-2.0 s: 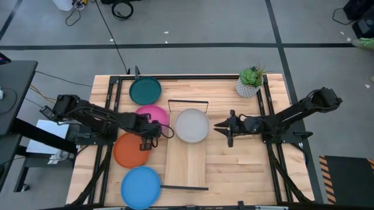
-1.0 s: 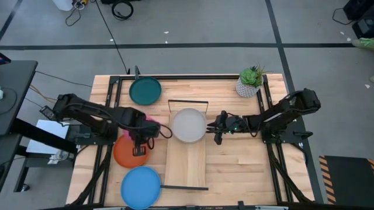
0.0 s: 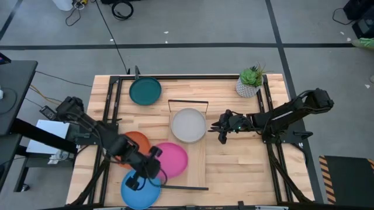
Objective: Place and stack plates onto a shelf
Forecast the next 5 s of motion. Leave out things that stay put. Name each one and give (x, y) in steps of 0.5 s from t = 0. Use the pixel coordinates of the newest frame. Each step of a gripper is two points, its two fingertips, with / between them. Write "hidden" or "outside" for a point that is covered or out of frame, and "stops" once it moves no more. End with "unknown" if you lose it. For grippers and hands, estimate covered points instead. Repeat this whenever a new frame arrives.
pink plate: (169, 160) (175, 168) (180, 168) (183, 167) stops
dark teal plate: (145, 91) (145, 91) (145, 91) (145, 91) (145, 91) (145, 91) (145, 91) (145, 91) (144, 92) (145, 94) (163, 100)
robot's left gripper: (155, 176)/(155, 176) (155, 176)/(155, 176) (162, 175)/(161, 175) (169, 177)/(168, 178) (166, 170)/(163, 173) (160, 154)/(158, 157) (155, 117)/(155, 119) (149, 104)/(150, 106) (147, 103)/(148, 106) (141, 109)/(141, 109) (161, 113)/(161, 113)
robot's right gripper: (211, 128)/(212, 125) (211, 132)/(211, 129) (210, 132)/(211, 130) (210, 135)/(211, 132) stops

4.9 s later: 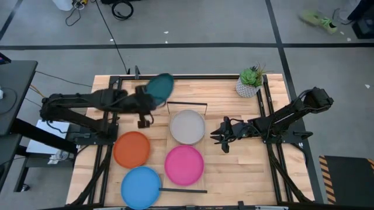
dark teal plate: (158, 90) (179, 139) (179, 153) (183, 165) stops
orange plate: (131, 150) (131, 150) (131, 150) (131, 150) (131, 150) (131, 150) (131, 150) (133, 146) (144, 139) (168, 150) (180, 161)
robot's left gripper: (156, 107)/(156, 107) (162, 150)/(162, 150) (161, 164)/(161, 164) (168, 171)/(166, 173) (160, 167)/(157, 171) (147, 156)/(146, 158) (147, 152)/(149, 156) (146, 156)/(148, 160) (147, 149)/(147, 149) (152, 168)/(152, 168) (162, 172)/(162, 172)

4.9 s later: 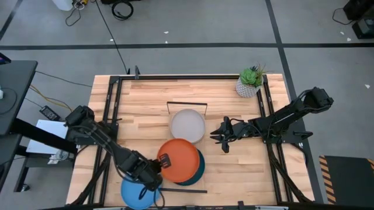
orange plate: (178, 160) (185, 164) (185, 164) (185, 164) (185, 164) (185, 164) (185, 164) (185, 164) (185, 164) (185, 164) hidden
blue plate: (141, 188) (141, 188) (141, 188) (141, 188) (141, 187) (141, 184) (140, 182) (143, 168) (171, 153) (179, 164) (185, 164)
robot's left gripper: (160, 170)/(160, 170) (168, 175)/(165, 177) (154, 166)/(152, 170) (143, 160)/(143, 163) (143, 162)/(142, 167) (143, 166)/(143, 166) (143, 162)/(143, 162) (141, 146)/(141, 146) (168, 135)/(168, 135) (174, 145)/(174, 146) (165, 147)/(166, 151)

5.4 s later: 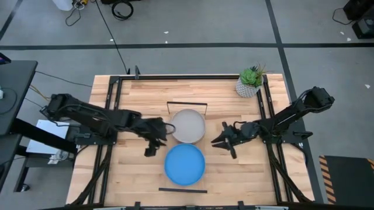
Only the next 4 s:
robot's left gripper: (167, 142)/(166, 146) (158, 134)/(157, 138) (152, 133)/(152, 136) stops
robot's right gripper: (212, 145)/(211, 142) (225, 144)/(224, 142) (227, 133)/(226, 130) (228, 126)/(227, 123) stops

